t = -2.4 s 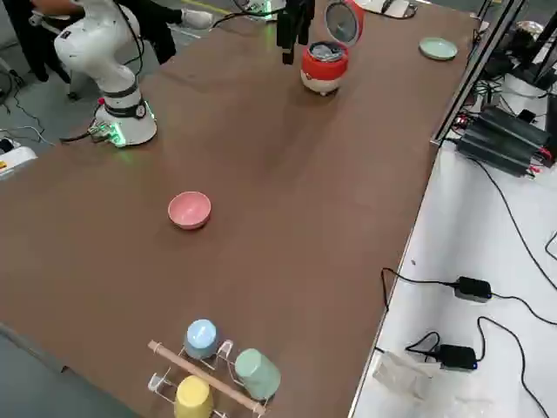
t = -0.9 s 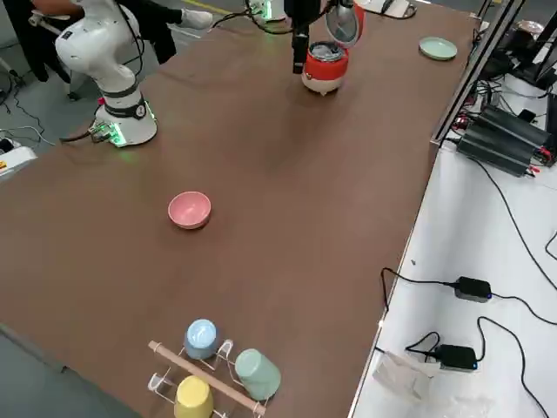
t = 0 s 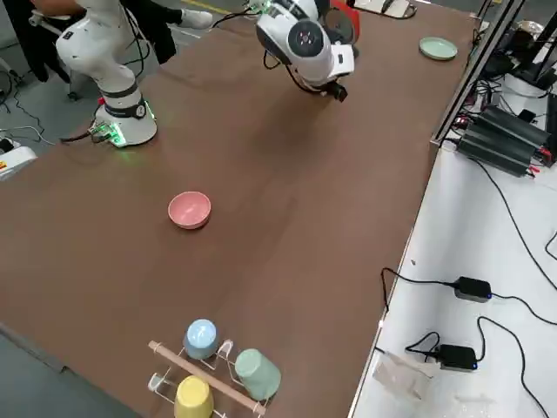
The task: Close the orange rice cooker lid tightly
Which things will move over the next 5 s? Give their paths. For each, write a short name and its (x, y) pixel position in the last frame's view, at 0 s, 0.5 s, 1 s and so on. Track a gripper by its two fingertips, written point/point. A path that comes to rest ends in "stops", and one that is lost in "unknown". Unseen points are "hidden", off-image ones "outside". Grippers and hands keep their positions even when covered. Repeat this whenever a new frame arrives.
orange rice cooker lid: (341, 23) (337, 31) (332, 40) (327, 49) stops
robot's left gripper: (352, 18)/(352, 18) (341, 33)/(341, 33) (333, 45)/(333, 45) (333, 46)/(333, 46) (333, 46)/(333, 46) (335, 44)/(335, 40) (372, 6)/outside outside outside outside outside
robot's right gripper: (336, 96)/(314, 79) (338, 93)/(315, 83) (322, 90)/(304, 82) (312, 90)/(296, 82) (310, 83)/(295, 75) (309, 83)/(295, 74) (310, 80)/(296, 71) (313, 79)/(299, 70) (317, 81)/(303, 72) stops

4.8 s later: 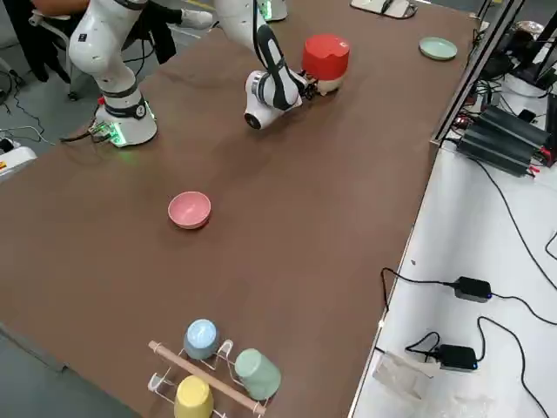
robot's right gripper: (317, 81)/(305, 73) (316, 80)/(307, 73) (315, 79)/(308, 74) (316, 80)/(308, 75) (316, 80)/(308, 75) (321, 85)/(304, 73) (329, 88)/(311, 76) (341, 104)/(321, 94) (353, 129)/(332, 118) (357, 135)/(344, 115) (352, 130)/(348, 107)

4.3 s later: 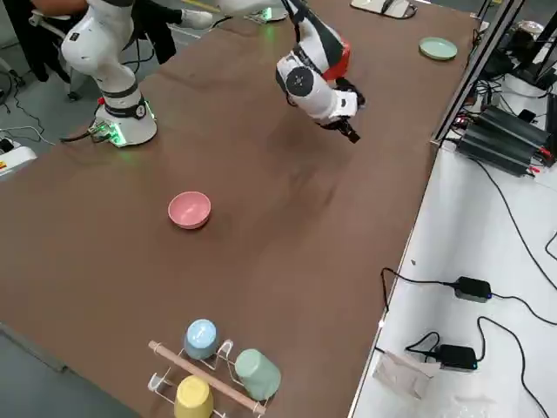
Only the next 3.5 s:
robot's right gripper: (355, 138)/(339, 121) (356, 132)/(348, 109) (341, 126)/(343, 102) (321, 110)/(329, 88) (305, 89)/(316, 68) (290, 89)/(301, 71) (278, 73)/(291, 56) (280, 72)/(293, 55)

